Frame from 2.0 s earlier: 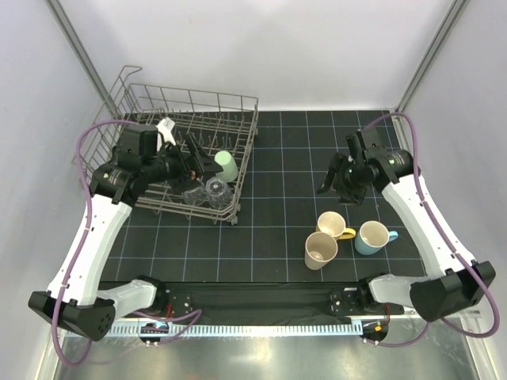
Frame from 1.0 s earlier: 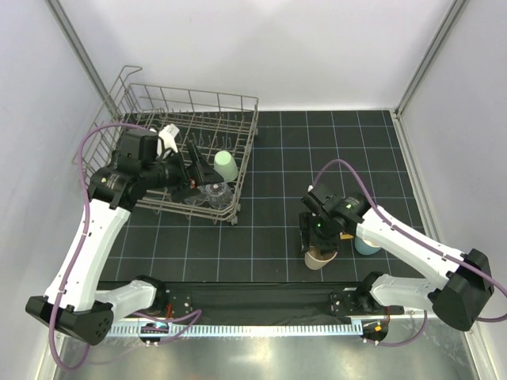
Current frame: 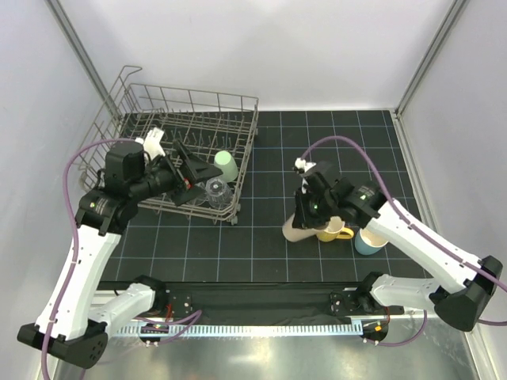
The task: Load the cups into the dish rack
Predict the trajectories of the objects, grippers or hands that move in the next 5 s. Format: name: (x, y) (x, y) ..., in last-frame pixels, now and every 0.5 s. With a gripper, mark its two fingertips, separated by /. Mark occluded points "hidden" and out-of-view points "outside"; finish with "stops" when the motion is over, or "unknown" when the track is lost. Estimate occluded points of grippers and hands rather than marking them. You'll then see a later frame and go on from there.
beige cup: (303, 225) (266, 177) (256, 169) (249, 158) (247, 155) (248, 153) (203, 148) (163, 159) (159, 166) (161, 173) (164, 182)
robot's left gripper: (205, 189)/(220, 171) (224, 161)/(232, 147) (227, 154)/(226, 147) (230, 160)/(226, 155) (231, 160)/(229, 156) (231, 159)/(232, 154) (179, 155)/(193, 142) (139, 163)/(155, 148) (147, 168)/(160, 153) (150, 172)/(162, 158) (155, 184)/(168, 171)
robot's right gripper: (295, 225)/(296, 225) (265, 182)/(266, 181) (261, 177)/(261, 176) (253, 164)/(253, 163) (250, 161)/(250, 160) (247, 160)/(255, 152) (275, 166)/(295, 162) (291, 167)/(312, 163) (307, 170)/(330, 165) (312, 169)/(336, 165) (314, 169)/(337, 165)

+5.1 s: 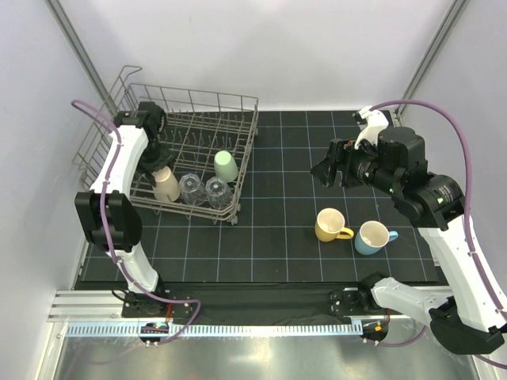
yellow mug: (332, 226) (332, 226) (332, 226) (332, 226) (332, 226) (332, 226) (333, 226) (320, 206) (292, 169) (280, 154) (277, 145)
robot's left gripper: (155, 184)/(168, 172) (153, 190)/(171, 173) (150, 174)/(169, 153) (171, 177)/(187, 154) (188, 188)/(200, 170) (190, 188)/(201, 172) (189, 188)/(200, 173) (195, 174)/(204, 157) (223, 161)/(234, 146) (242, 161)/(253, 150) (261, 166)/(272, 157)
robot's right gripper: (314, 169)/(337, 165) (314, 171)/(337, 167) (310, 173)/(333, 169) (300, 172)/(322, 174) (305, 210)/(327, 212) (309, 226)/(327, 228) (317, 228)/(319, 228) (305, 197)/(307, 197) (284, 159)/(285, 161) (281, 134)/(280, 137) (277, 129)/(276, 132)

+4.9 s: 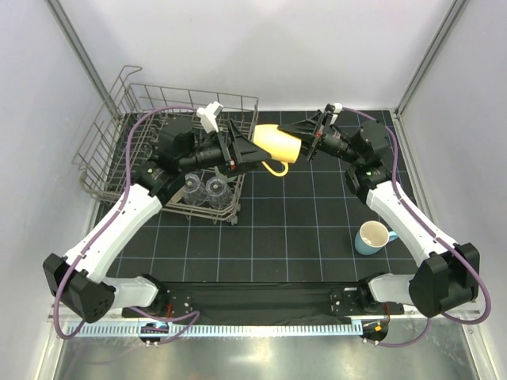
yellow mug: (277, 146) (274, 145) (272, 143) (269, 144) (265, 149) (265, 145) (265, 139) (266, 136) (263, 140) (233, 140) (203, 140)
robot's left gripper: (258, 165)/(270, 156) (270, 162)/(279, 160) (270, 160)/(276, 160) (269, 163)/(273, 163) (255, 162)/(269, 167) (264, 162)/(274, 165) (272, 162)/(277, 163) (272, 157)/(274, 158) (270, 160)/(271, 160) (232, 148)/(234, 148) (191, 140)/(194, 139)
robot's right gripper: (278, 129)/(277, 131) (275, 128)/(274, 131) (275, 126)/(273, 128) (270, 127)/(268, 130) (266, 134)/(265, 136) (267, 131)/(266, 133) (267, 126)/(266, 128) (269, 122)/(268, 124) (266, 126)/(258, 139) (275, 137)/(269, 155) (286, 159)/(293, 170)

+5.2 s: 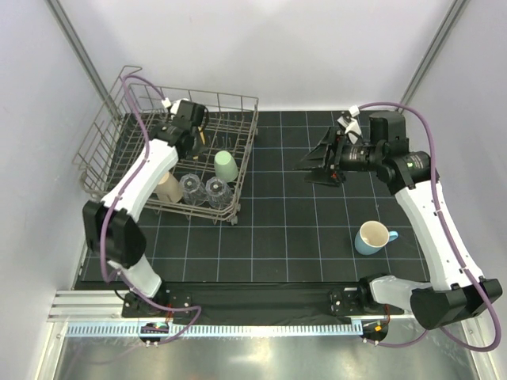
yellow mug: (188, 140) (186, 139) (187, 142) (188, 150) (190, 154) stops
light blue mug: (373, 237) (373, 237) (373, 237) (373, 237) (373, 237) (373, 237) (373, 237) (373, 237) (373, 237) (373, 238) (367, 226)
robot's left gripper: (193, 152)/(195, 151) (189, 152)/(191, 152) (188, 158)/(190, 157) (192, 166)/(194, 165) (187, 170)/(201, 162) (183, 162)/(203, 148) (207, 167)/(228, 156) (209, 178)/(231, 173) (208, 177)/(234, 179) (204, 170)/(232, 174) (208, 167)/(236, 169)
robot's right gripper: (295, 167)/(304, 177) (305, 165)/(314, 177) (307, 167)/(317, 179) (309, 164)/(319, 176) (310, 164)/(320, 175) (310, 164)/(321, 175) (321, 178)/(336, 189) (347, 219)/(368, 228) (355, 230)/(374, 236) (358, 237)/(364, 239) (353, 222)/(354, 222)

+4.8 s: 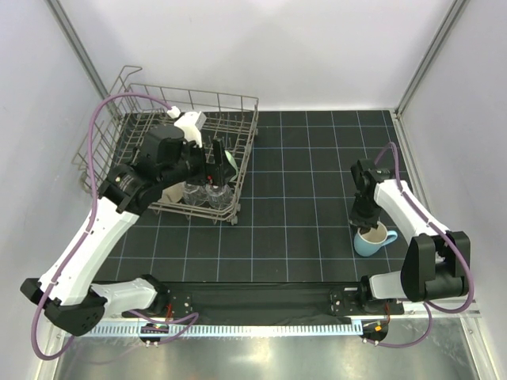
light blue mug: (372, 239) (334, 189) (290, 148) (259, 121) (259, 117) (260, 120) (260, 119) (259, 119) (255, 120) stops
robot's left gripper: (207, 168)/(234, 171) (209, 165)/(236, 167) (220, 155)/(244, 161) (232, 156)/(250, 177) (243, 129)/(260, 157) (254, 118)/(266, 145) (265, 129)/(269, 139) (263, 127)/(265, 129) (258, 133)/(259, 135) (259, 130)/(261, 131) (255, 127)/(266, 141)
robot's right gripper: (358, 235)/(358, 235) (326, 179)/(327, 179) (296, 127)/(296, 128) (266, 108)/(265, 109) (271, 105)/(270, 106) (274, 113)/(273, 114) (273, 112)/(272, 113) (270, 104)/(268, 108) (267, 99)/(264, 114) (258, 103)/(257, 109) (255, 102)/(254, 105)

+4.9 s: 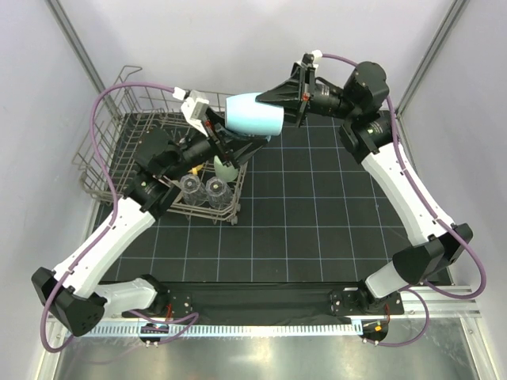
light blue mug: (254, 116) (254, 117) (255, 116) (257, 116) (251, 116) (235, 111) (219, 98) (209, 83) (170, 88) hidden hidden
robot's left gripper: (257, 126)/(266, 139) (253, 130)/(264, 149) (267, 135)/(273, 144) (268, 133)/(271, 137) (266, 136)/(267, 137) (253, 132)/(254, 133) (231, 119)/(233, 119) (213, 104)/(215, 104) (171, 105)/(173, 105) (157, 120)/(159, 120) (158, 129)/(159, 128)
robot's right gripper: (255, 101)/(254, 104) (255, 101)/(255, 104) (257, 102)/(256, 105) (260, 102)/(259, 105) (261, 99)/(255, 111) (266, 99)/(259, 120) (280, 126)/(281, 144) (294, 153)/(298, 165) (299, 155)/(304, 165) (304, 139)/(310, 152) (306, 137)/(311, 150)

